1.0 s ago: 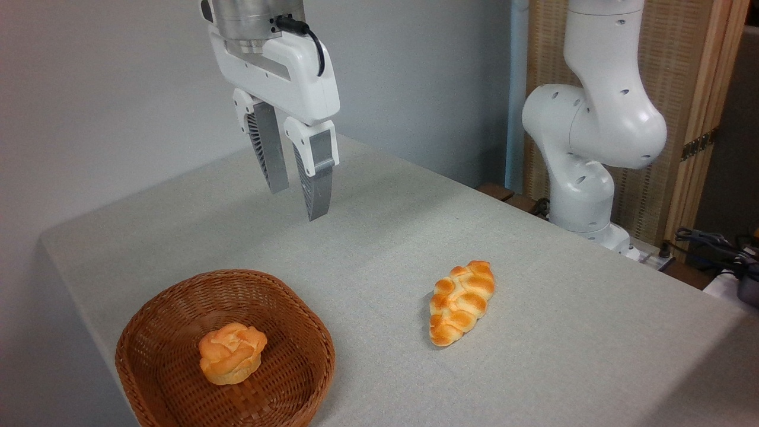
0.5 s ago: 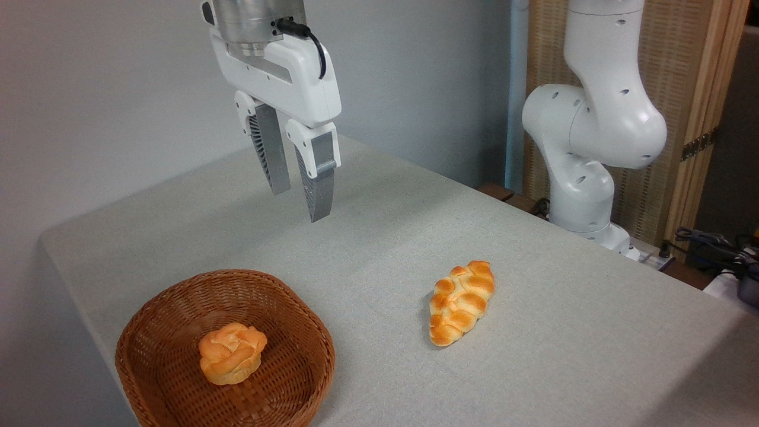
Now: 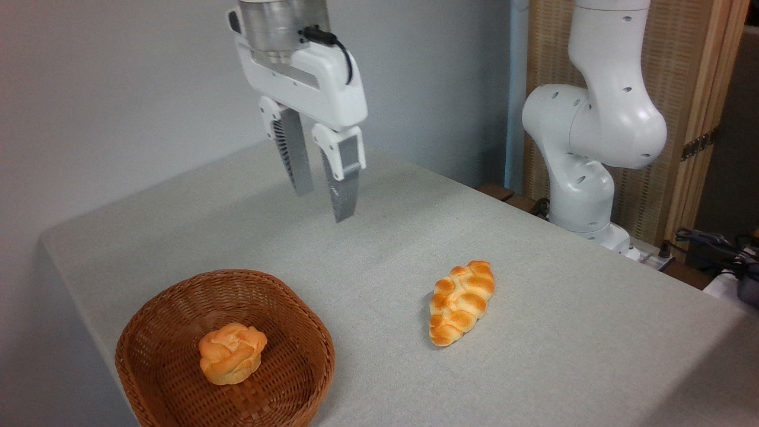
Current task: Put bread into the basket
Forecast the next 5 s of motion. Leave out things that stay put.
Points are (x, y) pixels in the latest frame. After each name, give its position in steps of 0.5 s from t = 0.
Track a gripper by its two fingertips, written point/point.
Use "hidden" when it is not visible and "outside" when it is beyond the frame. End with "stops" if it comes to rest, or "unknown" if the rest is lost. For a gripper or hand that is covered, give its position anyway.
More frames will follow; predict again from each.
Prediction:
braided bread loaf: (461, 302) (461, 302) (461, 302) (461, 302) (460, 301) (458, 300) (459, 300) (460, 300) (395, 250) (279, 300) (242, 358)
robot gripper: (305, 193)/(344, 219) (385, 228)/(438, 251) (416, 261)/(465, 282) (440, 289)/(487, 307) (440, 290)/(482, 309) (440, 291)/(478, 310) (443, 292)/(473, 308) (447, 293)/(466, 302) (383, 242)/(401, 251) (274, 293)/(282, 304) (237, 349)/(245, 362)

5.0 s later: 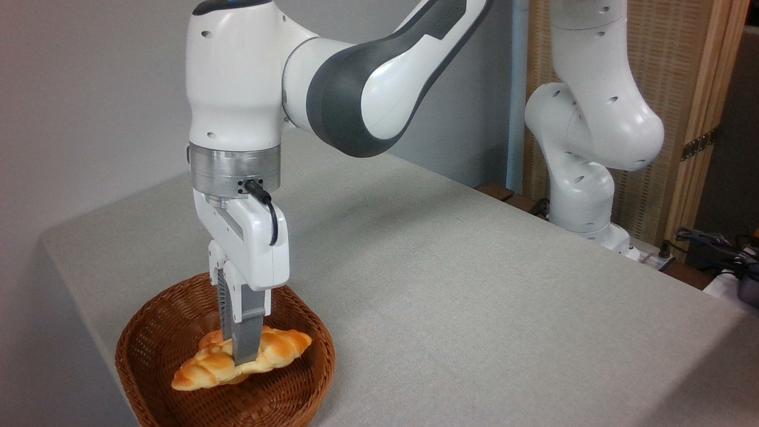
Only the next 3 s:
braided bread loaf: (242, 358) (240, 358) (240, 387) (229, 381) stops
robot gripper: (237, 349)/(245, 362) (236, 348)/(243, 362) (226, 337)/(247, 372) (209, 272)/(234, 310) (237, 237)/(268, 270) (264, 202)/(303, 230) (281, 181)/(324, 206)

